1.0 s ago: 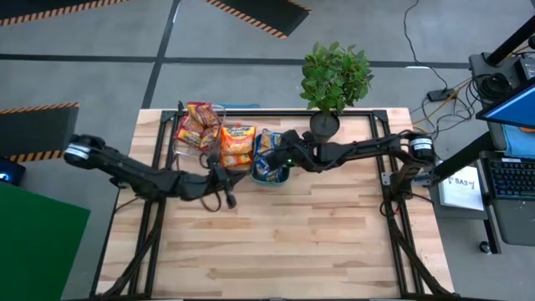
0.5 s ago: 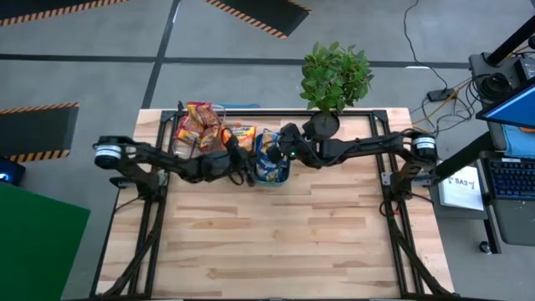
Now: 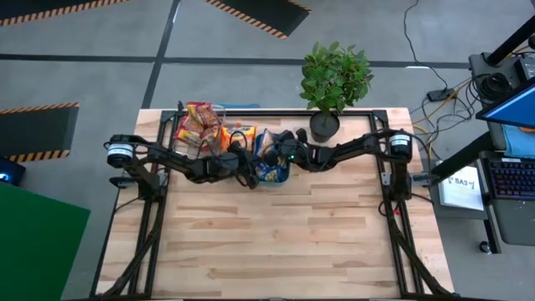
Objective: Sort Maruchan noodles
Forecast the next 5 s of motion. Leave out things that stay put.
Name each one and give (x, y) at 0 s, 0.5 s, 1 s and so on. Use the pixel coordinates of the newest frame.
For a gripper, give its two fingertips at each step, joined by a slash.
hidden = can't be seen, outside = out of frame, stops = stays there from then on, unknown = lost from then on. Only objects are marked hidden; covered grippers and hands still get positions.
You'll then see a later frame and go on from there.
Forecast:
robot's left gripper: (263, 160)/(263, 160) (262, 161)/(262, 161) (237, 181)/(237, 181) (213, 179)/(213, 179) (207, 178)/(207, 178) stops
robot's right gripper: (273, 137)/(273, 137) (273, 136)/(273, 136) (286, 157)/(286, 157) (318, 156)/(318, 156) (337, 155)/(337, 155) (345, 154)/(345, 154) (352, 152)/(352, 152) (340, 161)/(340, 160) stops

